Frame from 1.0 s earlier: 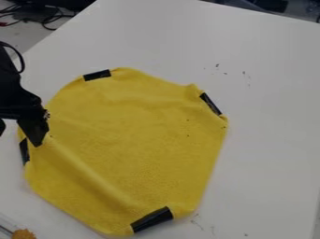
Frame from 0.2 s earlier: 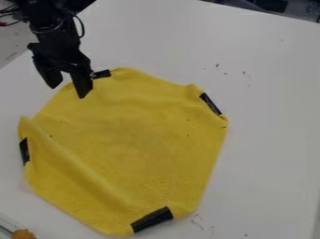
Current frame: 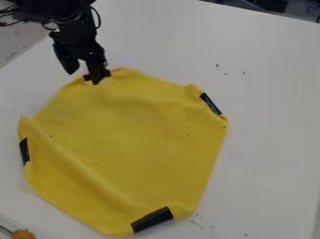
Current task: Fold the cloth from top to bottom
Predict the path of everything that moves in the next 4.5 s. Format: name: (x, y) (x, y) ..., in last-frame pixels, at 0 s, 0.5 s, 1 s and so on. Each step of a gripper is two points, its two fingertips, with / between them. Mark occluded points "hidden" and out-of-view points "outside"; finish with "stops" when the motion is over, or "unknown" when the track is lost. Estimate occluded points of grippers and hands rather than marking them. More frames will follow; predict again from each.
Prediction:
yellow cloth with black tape: (122, 148) (122, 148) (122, 148) (120, 148) (116, 134) (118, 130) (119, 142) (122, 148) stops
black robot gripper: (71, 73)/(96, 84) (88, 59)/(109, 70) (91, 72)/(110, 81) (99, 77)/(105, 79) (110, 57)/(114, 58) (108, 56)/(113, 57) (121, 92)/(126, 93) (129, 120)/(140, 123) (116, 117)/(150, 126) (116, 110)/(150, 125)

